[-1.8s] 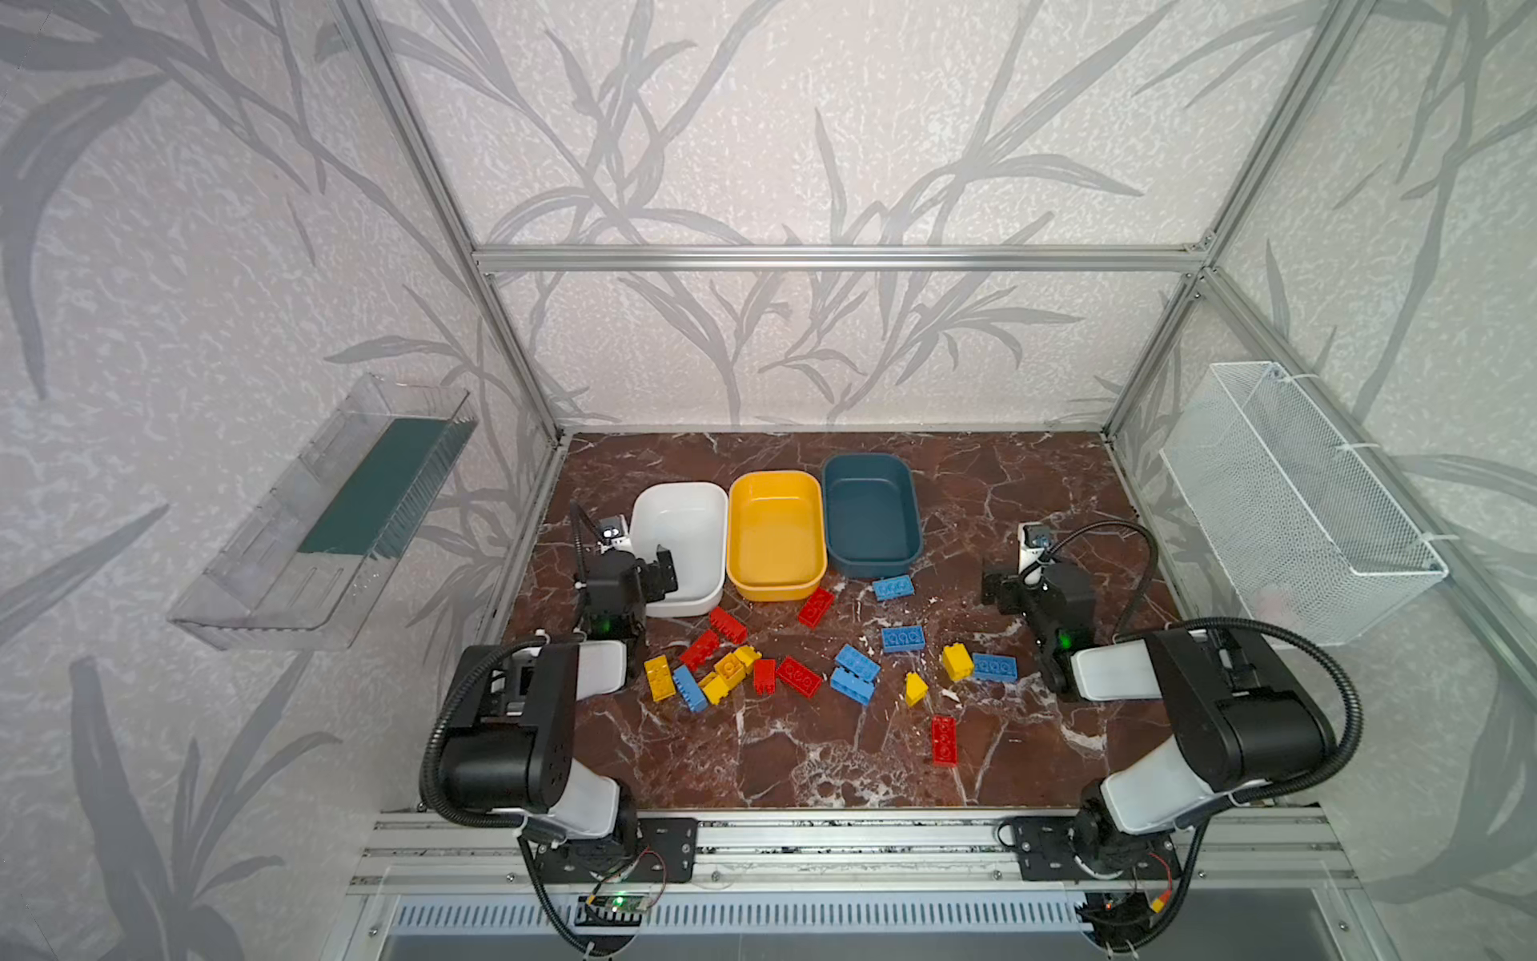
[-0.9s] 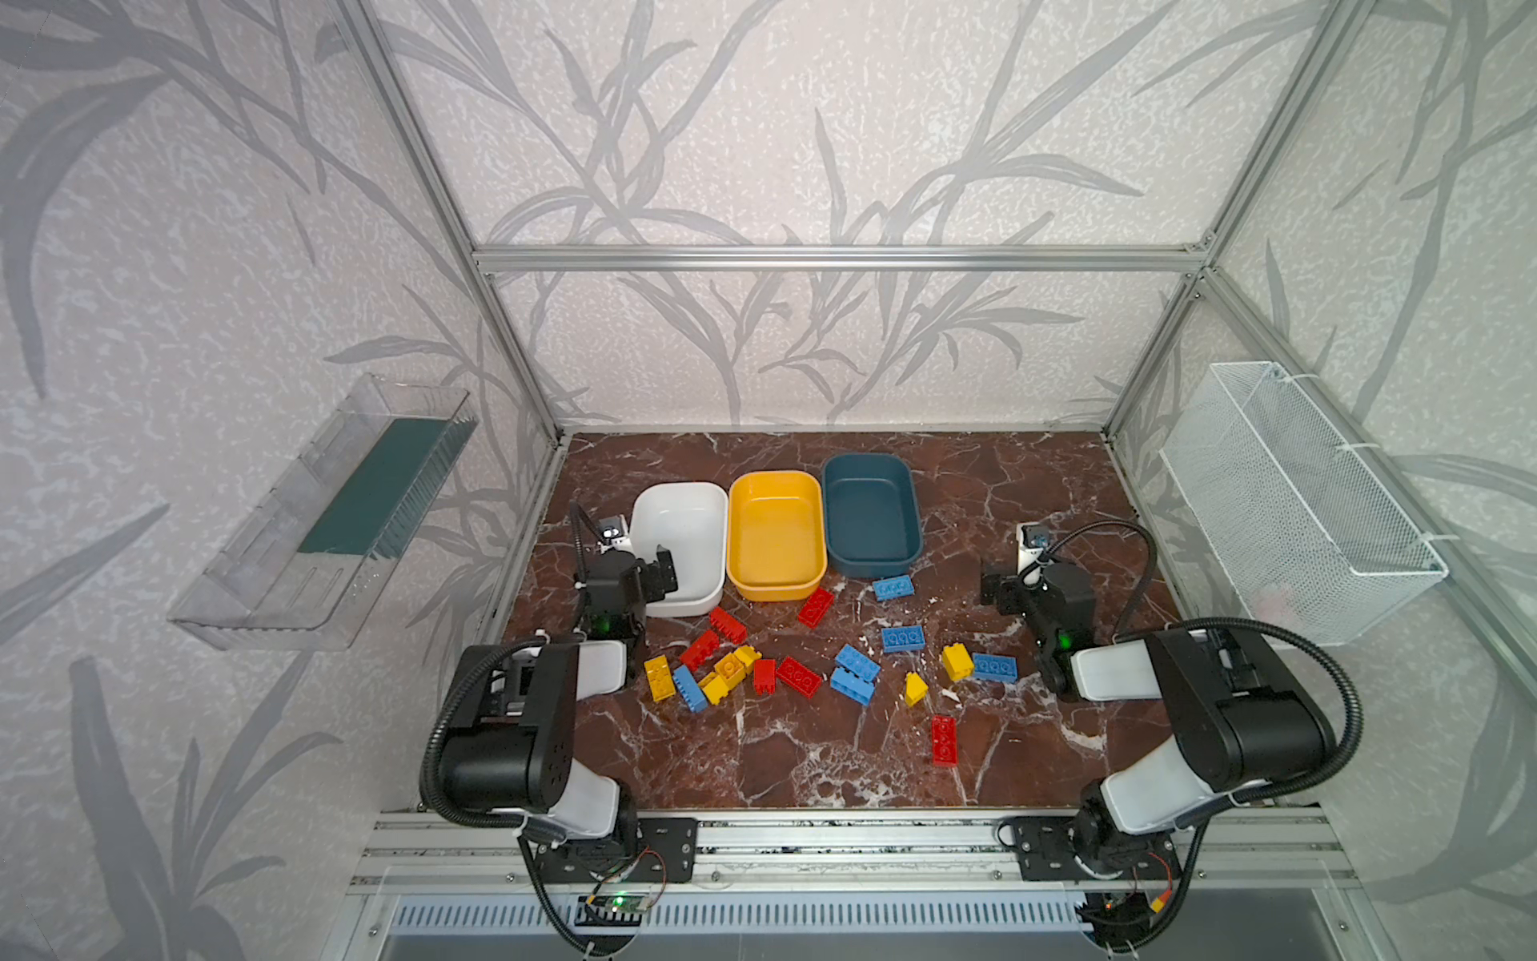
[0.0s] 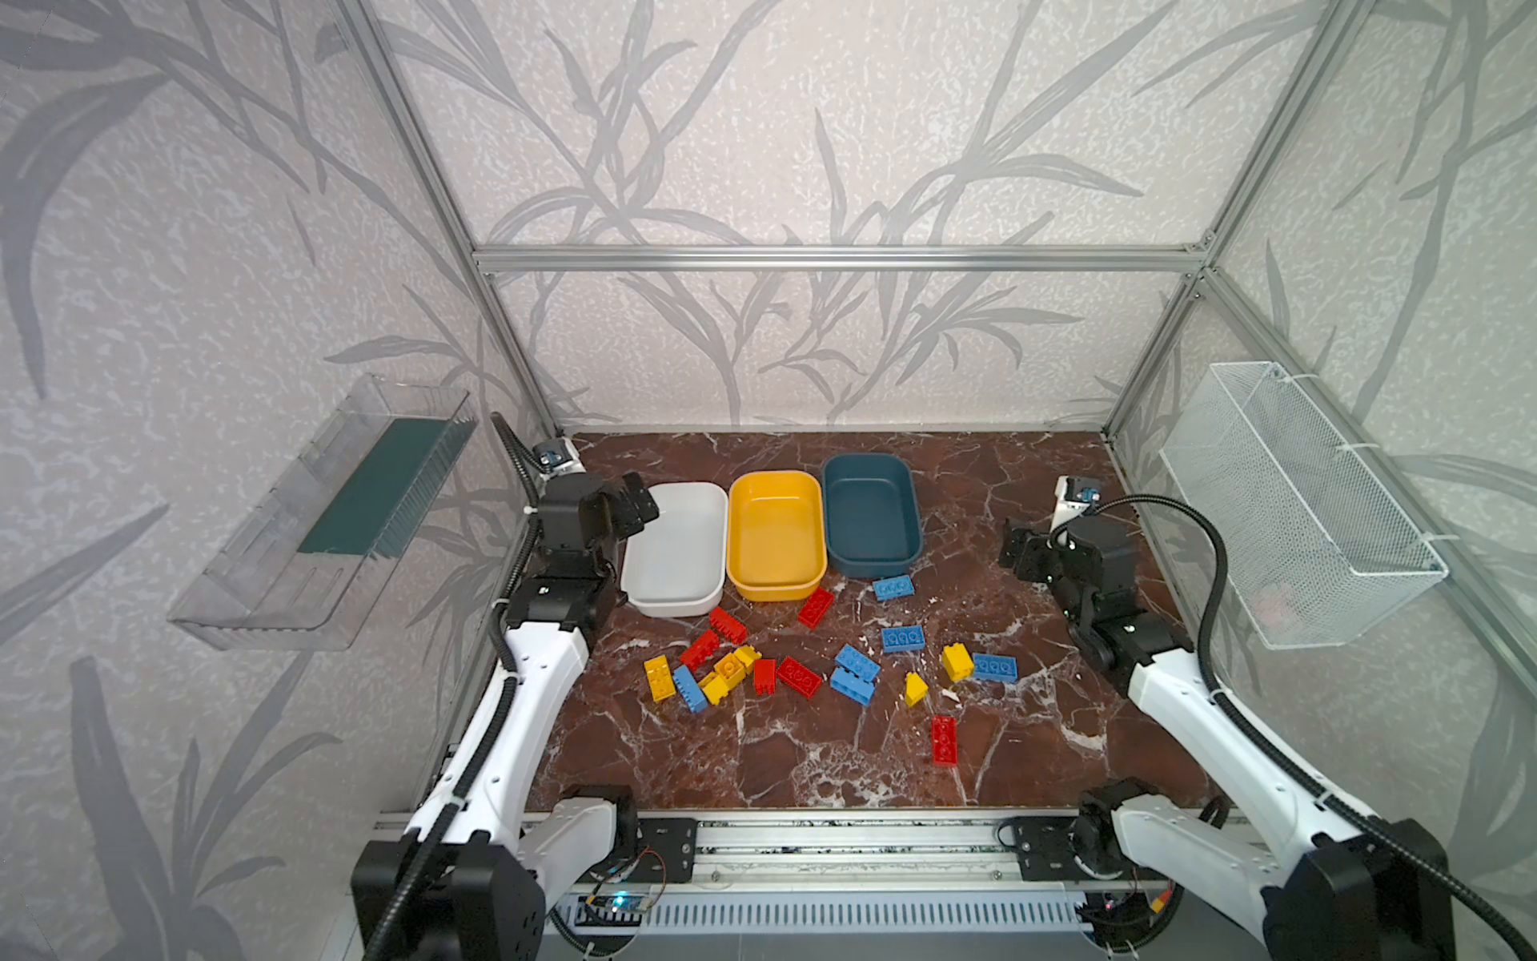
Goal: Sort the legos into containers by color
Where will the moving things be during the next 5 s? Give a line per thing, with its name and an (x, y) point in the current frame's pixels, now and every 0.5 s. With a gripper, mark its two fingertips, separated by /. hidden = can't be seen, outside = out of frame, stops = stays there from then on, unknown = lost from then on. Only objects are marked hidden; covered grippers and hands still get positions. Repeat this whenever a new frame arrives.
left gripper: (636, 476)/(612, 485) (664, 578)/(634, 591) (676, 608)/(643, 620) (677, 610)/(644, 622) (677, 610)/(644, 622) (677, 610)/(644, 622) (681, 613)/(648, 623) (684, 615)/(652, 624) (686, 622)/(654, 629) (680, 645)/(648, 651) (674, 668)/(642, 674)
right gripper: (1009, 533)/(1030, 543) (927, 643)/(952, 645) (887, 650)/(915, 650) (881, 644)/(910, 646) (886, 641)/(910, 646) (881, 634)/(905, 639) (872, 592)/(896, 596) (863, 550)/(887, 553) (858, 523)/(882, 525) (870, 557)/(895, 558) (883, 590)/(909, 591)

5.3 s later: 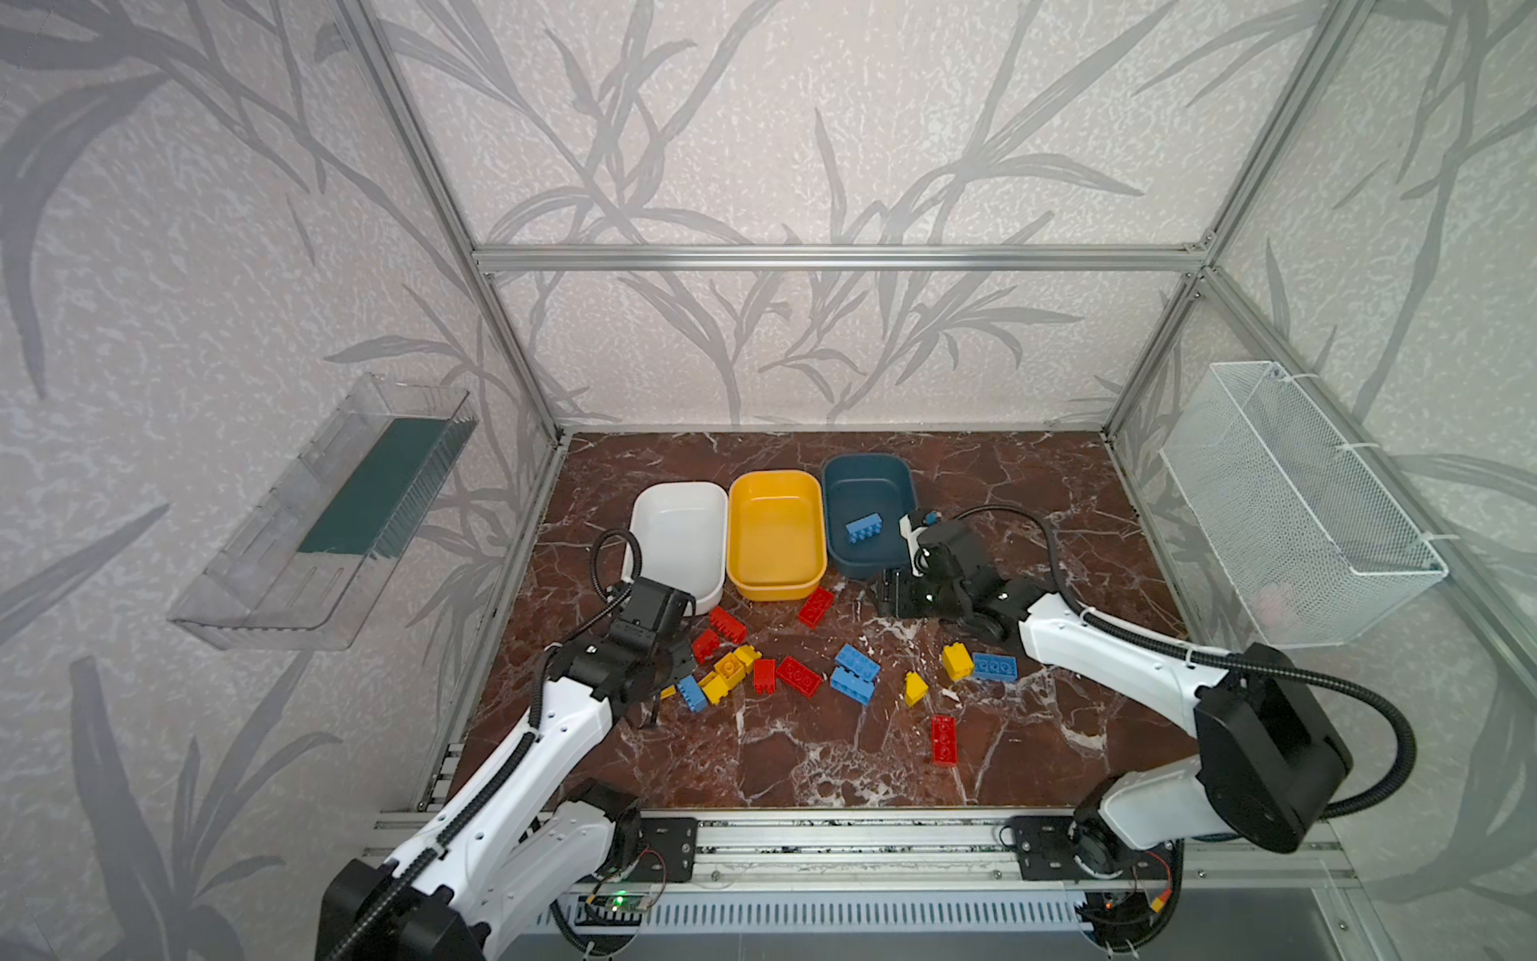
blue lego brick: (689, 687) (690, 689) (691, 692) (692, 692) hidden hidden hidden (831, 512) (860, 516) (870, 536) (877, 548)
left gripper: (670, 682)/(639, 687) (688, 692)/(657, 703) (702, 692)/(671, 706) (703, 690)/(676, 703) (700, 670)/(674, 682) (721, 616)/(695, 628) (778, 548)/(752, 557) (841, 507)/(814, 514) (872, 503)/(843, 508) stops
right gripper: (891, 610)/(917, 610) (889, 615)/(917, 616) (889, 611)/(917, 613) (889, 610)/(917, 613) (889, 610)/(917, 613) (897, 620)/(926, 623) (920, 644)/(946, 649) (929, 665)/(956, 670) (933, 670)/(960, 675) (926, 670)/(955, 673) (914, 663)/(943, 665)

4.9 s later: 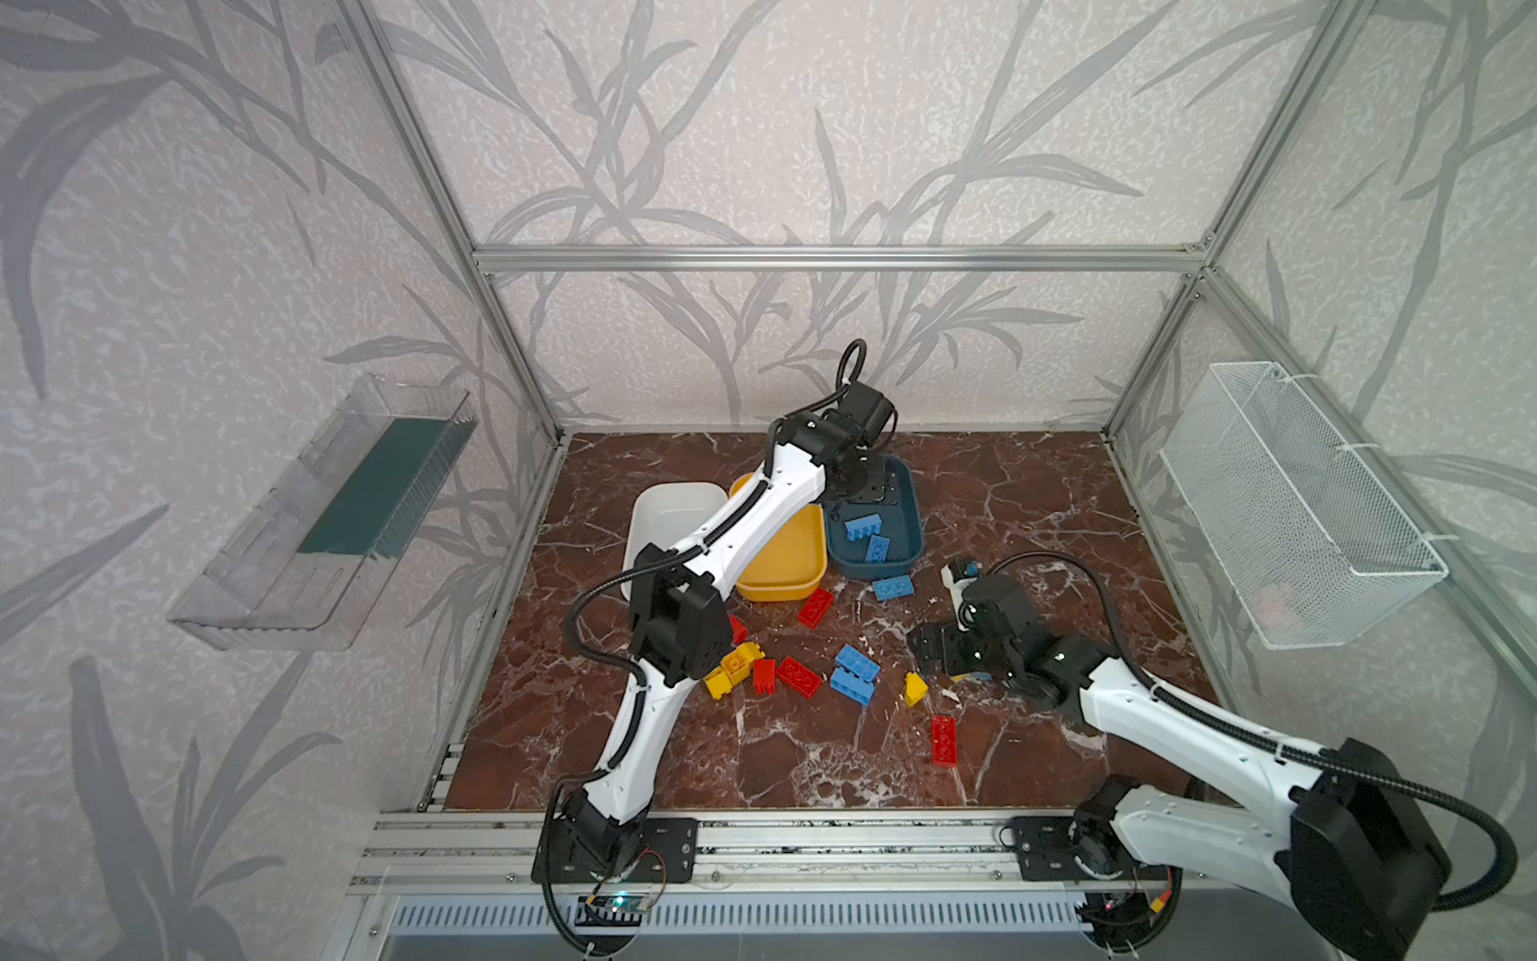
blue lego brick: (891, 586) (891, 586) (891, 586) (891, 586) hidden hidden hidden hidden hidden hidden (862, 548)
left gripper: (879, 495)/(843, 500) (836, 518)/(800, 518) (771, 589)/(738, 592) (742, 620)/(711, 625) (741, 620)/(710, 625) (740, 620)/(709, 625) (735, 620)/(704, 625) (733, 620)/(701, 625) (733, 622)/(701, 627) (740, 625)/(708, 629) (749, 632)/(716, 634)
right gripper: (917, 665)/(946, 668) (901, 651)/(930, 651) (880, 629)/(909, 629) (868, 617)/(896, 619) (873, 613)/(900, 615) (878, 610)/(903, 610) (889, 610)/(913, 610) (896, 608)/(920, 608) (869, 569)/(893, 569) (867, 538)/(891, 538) (855, 538)/(886, 538)

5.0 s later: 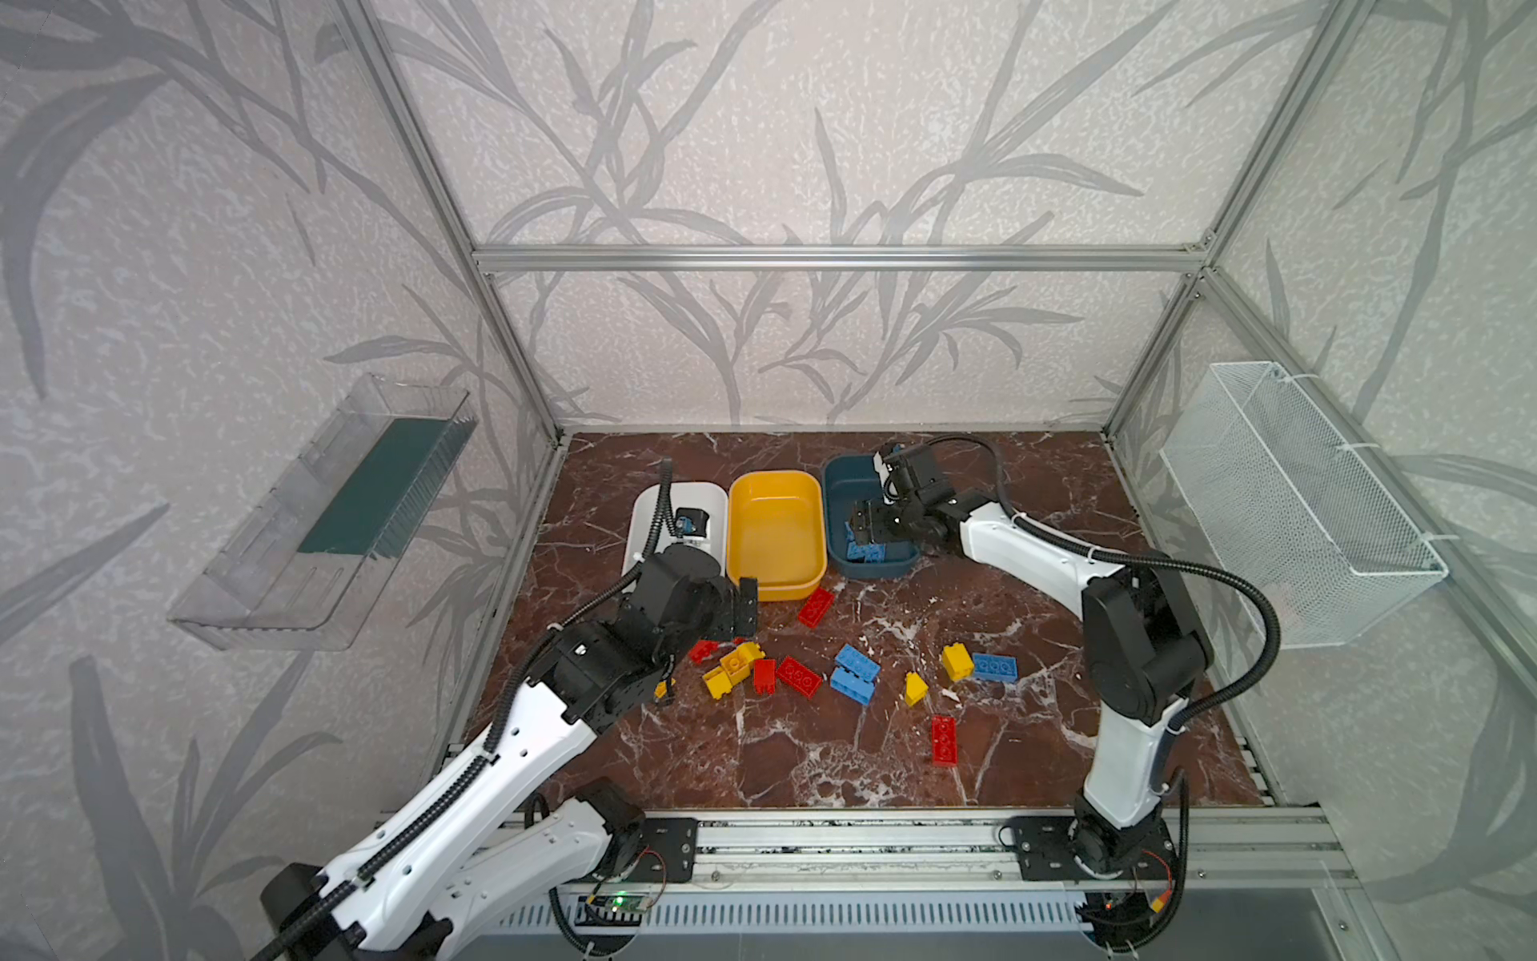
left gripper: (749, 632)/(716, 634) (783, 646)/(752, 641) (837, 684)/(807, 675) (879, 706)/(850, 694) (875, 707)/(845, 695) (866, 704)/(840, 692) (850, 691)/(827, 679) (834, 646)/(812, 634) (869, 559)/(845, 549) (888, 525)/(864, 516) (886, 521)/(859, 511)
right gripper: (855, 538)/(886, 538) (891, 557)/(920, 560) (933, 595)/(960, 602) (956, 615)/(982, 625) (953, 617)/(980, 627) (953, 617)/(980, 627) (952, 619)/(977, 630) (949, 623)/(973, 637) stops

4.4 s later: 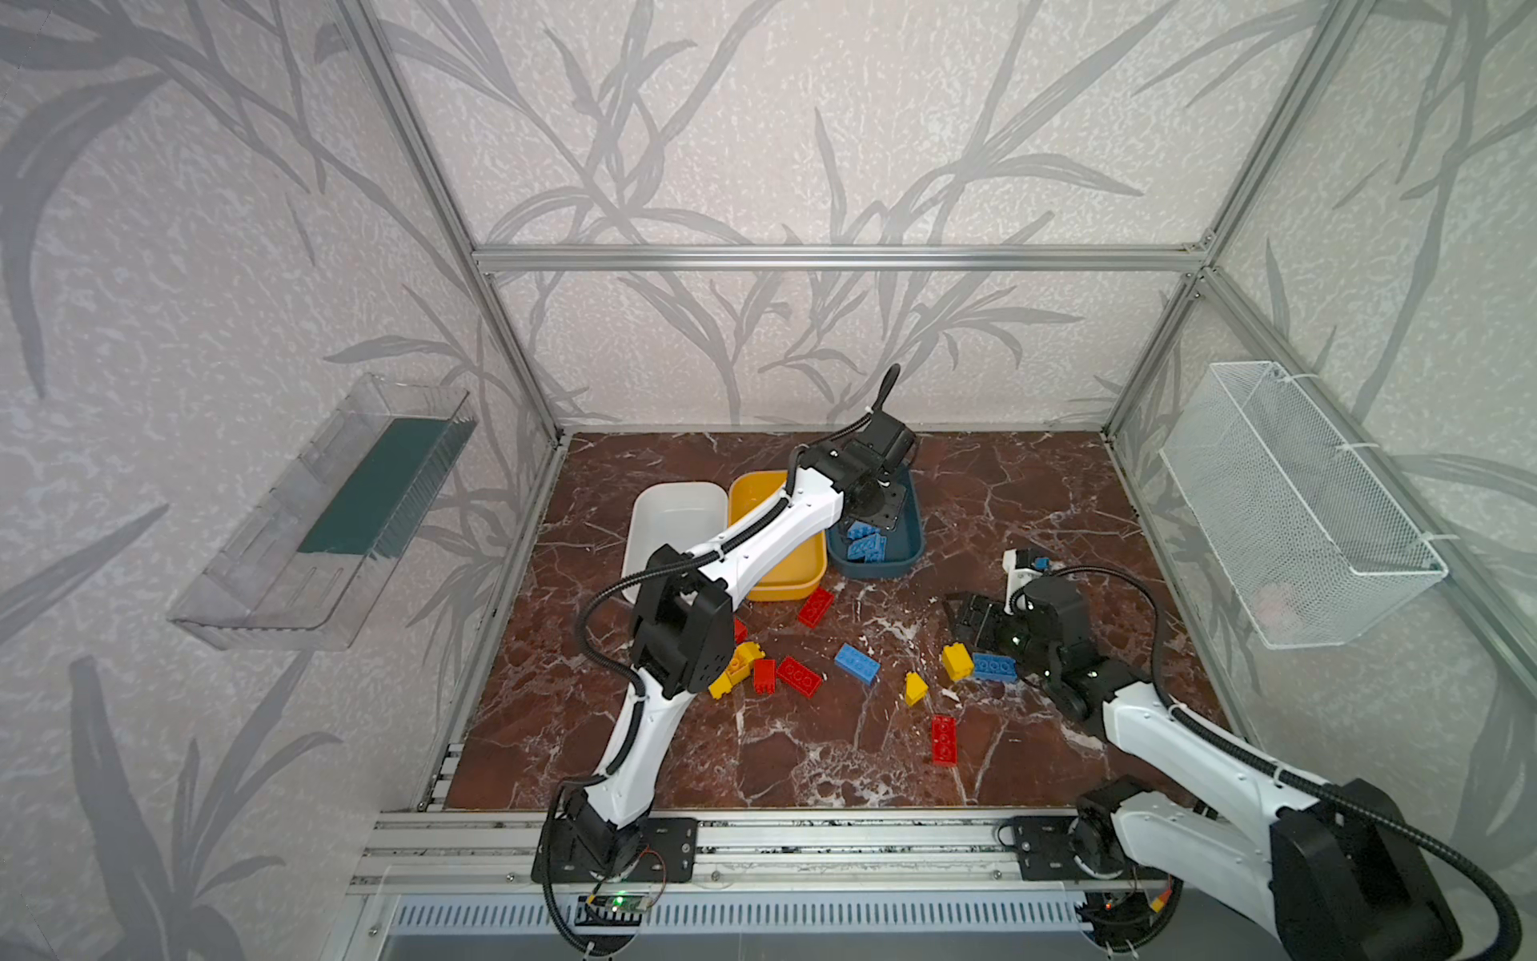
blue lego brick: (857, 663) (857, 663) (857, 663) (857, 663) hidden (857, 663) (857, 662) (856, 648) (853, 582) (854, 528) (846, 537)
left gripper: (889, 526)/(865, 517) (887, 522)/(860, 512) (885, 518)/(855, 507) (860, 518)/(827, 510) (776, 582)/(742, 579) (735, 631)/(704, 630) (734, 643)/(702, 644) (733, 649)/(702, 653) (720, 660)/(687, 666) (731, 658)/(699, 660) (734, 655)/(702, 657)
right gripper: (951, 625)/(975, 639) (942, 630)/(967, 642) (933, 635)/(959, 645) (888, 647)/(916, 657) (845, 666)/(870, 684) (838, 670)/(864, 693) (843, 669)/(867, 692) (848, 655)/(869, 676) (848, 588)/(869, 607) (847, 528)/(870, 543) (844, 523)/(871, 533)

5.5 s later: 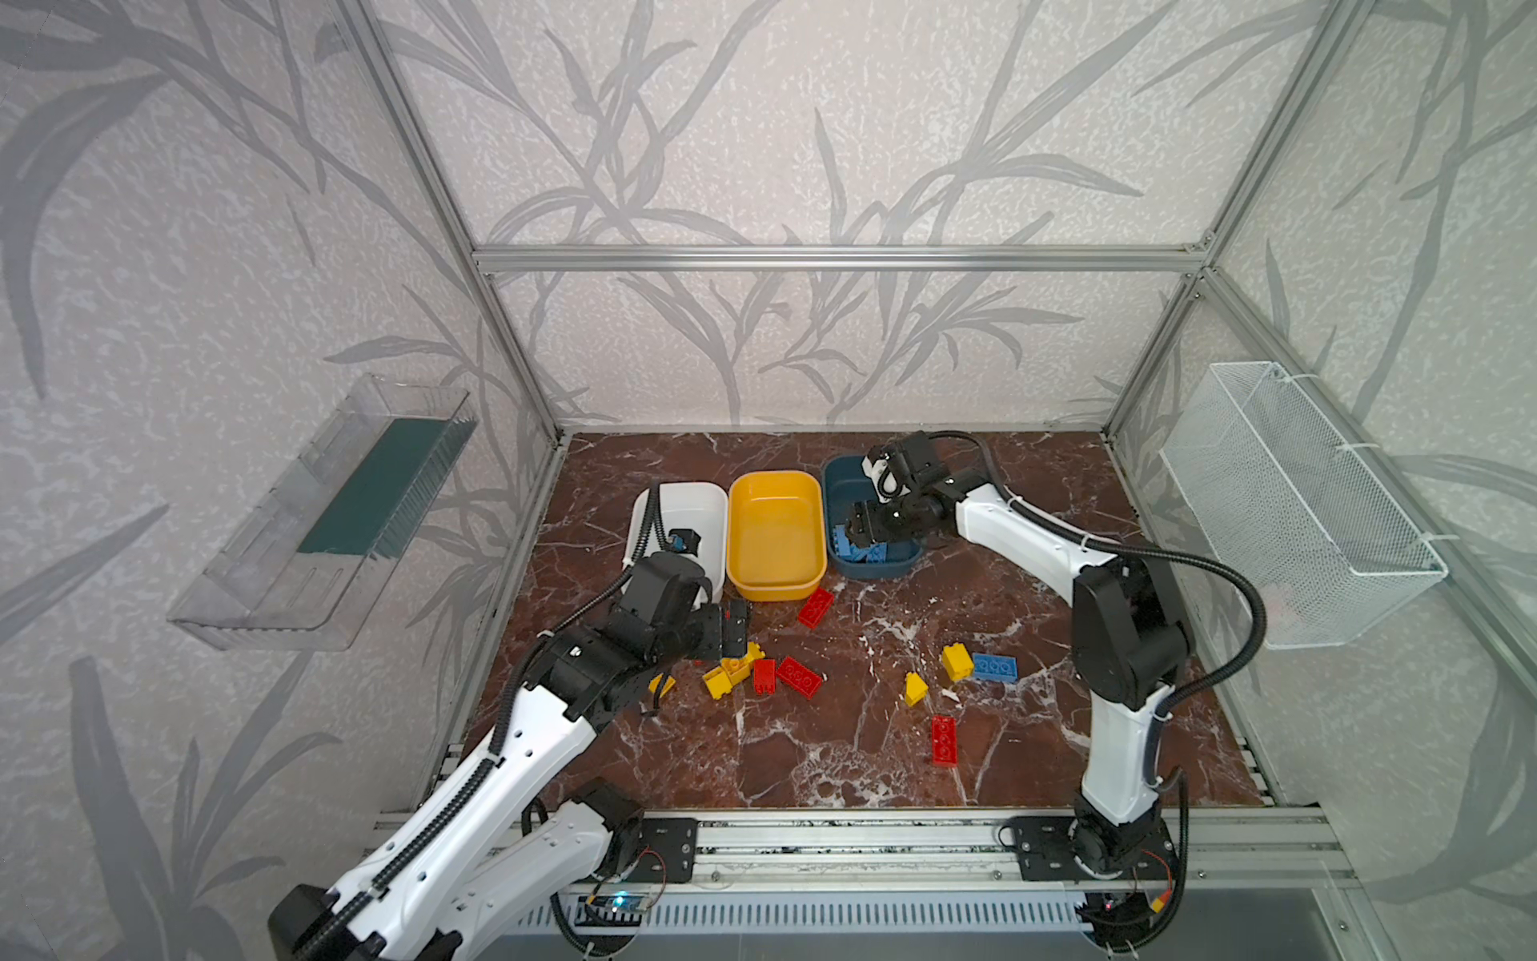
left gripper: (735, 653)/(704, 656) (768, 605)/(737, 603) (790, 605)/(759, 601) (787, 613)/(756, 610) (785, 617)/(754, 615) (785, 617)/(754, 615) (785, 617)/(754, 615) (780, 619)/(749, 617) (769, 611)/(738, 610) (748, 598)/(718, 600) (737, 593)/(708, 596)
right gripper: (853, 533)/(881, 538) (929, 574)/(958, 577) (982, 644)/(1009, 649) (981, 656)/(1009, 661) (975, 668)/(1005, 673) (975, 672)/(1004, 677) (979, 673)/(1004, 678) (970, 641)/(994, 645) (948, 589)/(972, 593) (903, 537)/(928, 541) (871, 512)/(895, 514)

